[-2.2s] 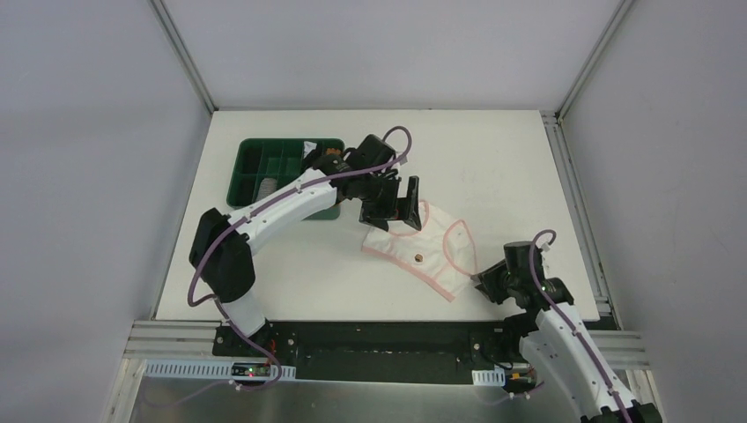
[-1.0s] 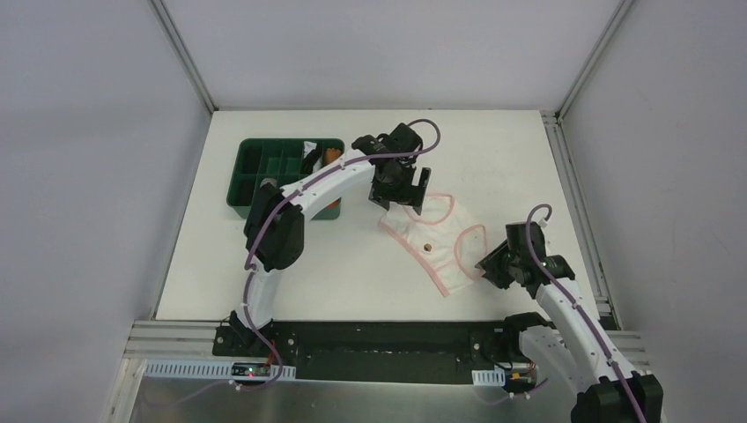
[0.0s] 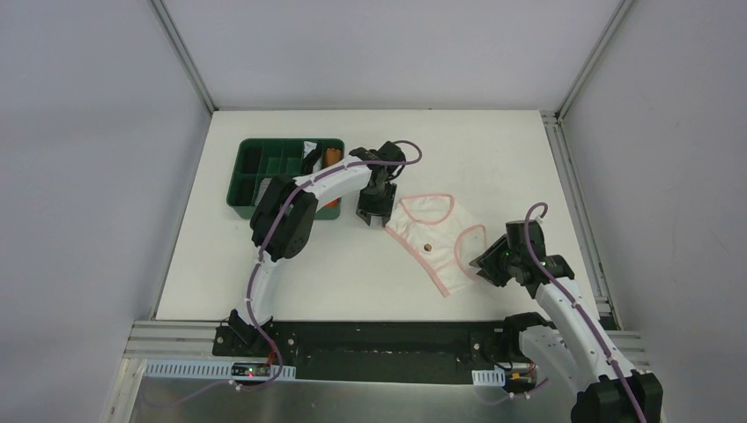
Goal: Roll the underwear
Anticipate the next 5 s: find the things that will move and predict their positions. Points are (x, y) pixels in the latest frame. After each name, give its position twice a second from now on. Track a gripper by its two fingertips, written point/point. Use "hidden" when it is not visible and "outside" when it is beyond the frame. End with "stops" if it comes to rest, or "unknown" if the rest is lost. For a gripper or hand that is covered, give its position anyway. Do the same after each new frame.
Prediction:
white underwear with pink trim: (437, 241) (437, 241) (438, 241) (440, 242) (441, 243) (441, 243) (440, 242) (443, 244) (446, 247) (452, 252) (455, 255)
robot's left gripper: (371, 222)/(384, 224) (381, 223)/(384, 223) (384, 230)/(385, 230) (383, 234)/(384, 234) (384, 235)/(385, 234) (384, 234)/(385, 233) (383, 233)/(385, 233) (396, 231)/(397, 231) (418, 236)/(419, 237) (443, 245)/(444, 246) (449, 266)/(451, 266)
robot's right gripper: (472, 263)/(479, 271) (471, 259)/(478, 267) (446, 225)/(451, 231) (404, 205)/(408, 208) (396, 207)/(401, 211) (399, 209)/(401, 210) (401, 209)/(401, 209) (408, 190)/(408, 190) (439, 208)/(439, 208) (458, 214)/(458, 214) (473, 245)/(473, 245)

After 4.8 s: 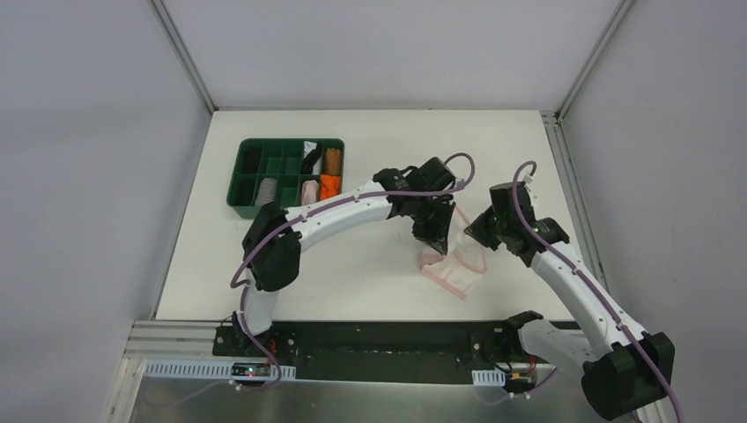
robot's left gripper: (446, 252)/(447, 252) (454, 271)/(455, 271) (459, 271)/(460, 271) (462, 277)/(463, 277) (464, 282)/(465, 282) (453, 284)/(466, 286) (430, 254)/(437, 255) (431, 265)/(434, 265) (438, 262)/(441, 262) (436, 275)/(439, 274) (407, 244)/(411, 244)
robot's right gripper: (469, 230)/(469, 230) (475, 251)/(475, 251) (478, 250)/(478, 250) (480, 260)/(480, 260) (481, 260)/(481, 260) (479, 258)/(485, 265) (476, 260)/(476, 260) (471, 283)/(471, 283) (474, 267)/(474, 267) (474, 281)/(478, 287) (465, 256)/(479, 271)

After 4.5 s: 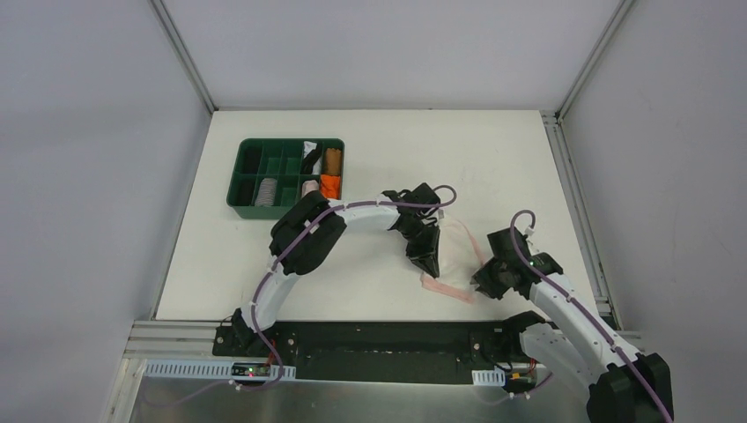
white underwear with pink trim: (453, 259) (440, 252) (428, 245) stops
robot's left gripper: (436, 275)/(439, 274) (407, 244)/(411, 244) (410, 253)/(418, 254) (405, 257)/(414, 258) (409, 263)/(417, 266) (394, 255)/(406, 261) (399, 258)/(411, 269) (413, 275)/(422, 288) (411, 274)/(419, 288) (411, 277)/(418, 289) (414, 280)/(415, 281)
robot's right gripper: (473, 281)/(478, 287) (465, 256)/(480, 271) (444, 261)/(457, 277) (446, 269)/(446, 269) (444, 262)/(453, 274) (445, 259)/(454, 272) (450, 261)/(460, 276) (456, 259)/(465, 274) (456, 260)/(465, 275) (456, 260)/(465, 276) (448, 267)/(455, 283)

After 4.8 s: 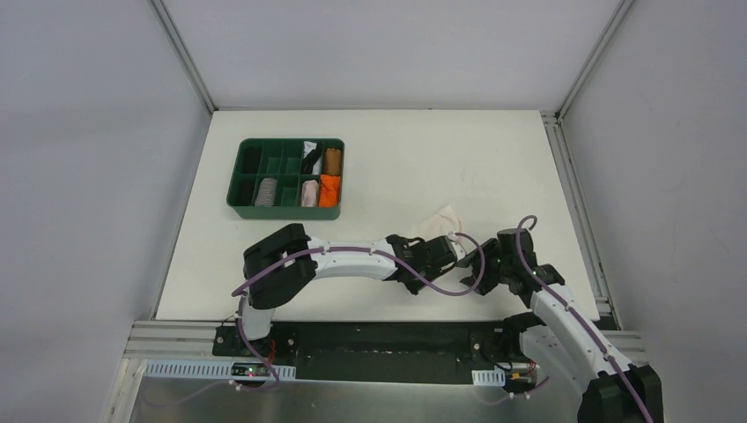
white underwear with pink trim: (428, 245) (429, 251) (429, 256) (430, 262) (430, 263) (432, 259) (434, 257) stops
robot's left gripper: (413, 278)/(417, 284) (415, 283)/(416, 284) (418, 289)/(419, 290) (415, 283)/(424, 296) (410, 268)/(414, 270) (419, 274)/(422, 275) (410, 257)/(414, 260) (419, 273)/(427, 281) (408, 283)/(417, 294) (417, 288)/(425, 301) (420, 290)/(425, 302)
robot's right gripper: (453, 264)/(462, 279) (444, 265)/(449, 275) (448, 269)/(448, 269) (452, 281)/(452, 281) (452, 286)/(452, 286) (449, 279)/(449, 279) (452, 277)/(452, 277) (452, 283)/(452, 283) stops

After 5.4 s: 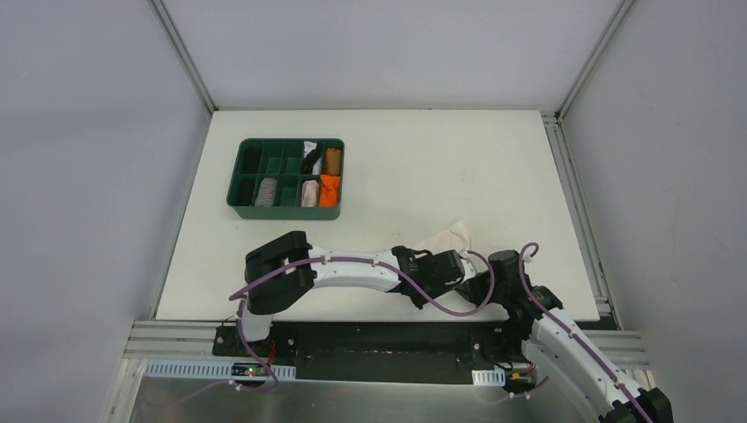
white underwear with pink trim: (440, 257) (440, 257) (435, 250) (430, 245) (424, 240) (419, 235) (418, 232) (419, 233) (417, 239) (416, 243) (410, 238)
robot's left gripper: (422, 293)/(424, 299) (423, 297)/(424, 299) (423, 282)/(424, 283) (419, 277)/(420, 278) (412, 263)/(412, 264) (404, 256)/(405, 257) (401, 250)/(402, 250) (406, 267)/(407, 268) (411, 275)/(412, 275) (403, 266)/(404, 267) (396, 264)/(397, 264)
robot's right gripper: (453, 286)/(453, 286) (457, 285)/(457, 285) (456, 266)/(456, 266) (450, 250)/(450, 250) (435, 235)/(435, 235) (430, 232)/(430, 232) (431, 226)/(431, 226) (438, 248)/(438, 248) (441, 253)/(441, 253) (431, 241)/(431, 241) (424, 235)/(424, 235)

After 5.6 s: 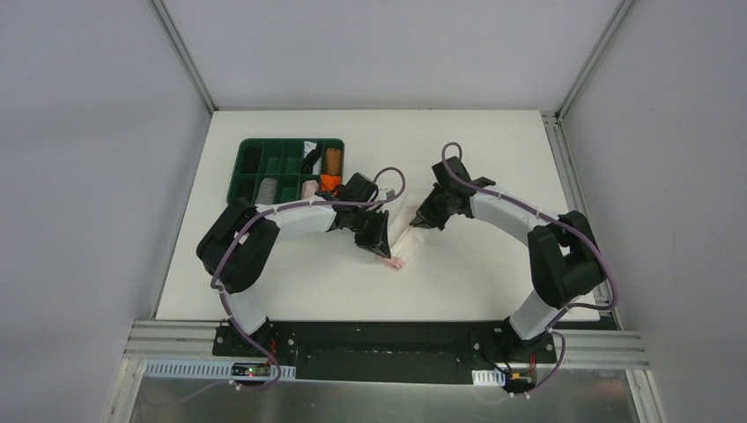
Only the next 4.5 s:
white underwear with pink trim: (404, 233) (399, 227) (398, 226) (396, 224) stops
robot's left gripper: (389, 255)/(390, 255) (372, 250)/(383, 251) (375, 216)/(376, 215) (383, 221)/(384, 221) (388, 219)/(389, 219) (377, 223)/(380, 222) (374, 208)/(375, 208) (380, 222)/(381, 222) (375, 240)/(376, 239) (383, 224)/(384, 224)
robot's right gripper: (413, 223)/(413, 223) (405, 216)/(405, 216) (405, 217)/(405, 217) (402, 215)/(402, 215) (398, 213)/(398, 213) (391, 212)/(391, 212) (385, 199)/(396, 208) (404, 222)/(404, 222) (393, 242)/(393, 242) (402, 204)/(402, 204)

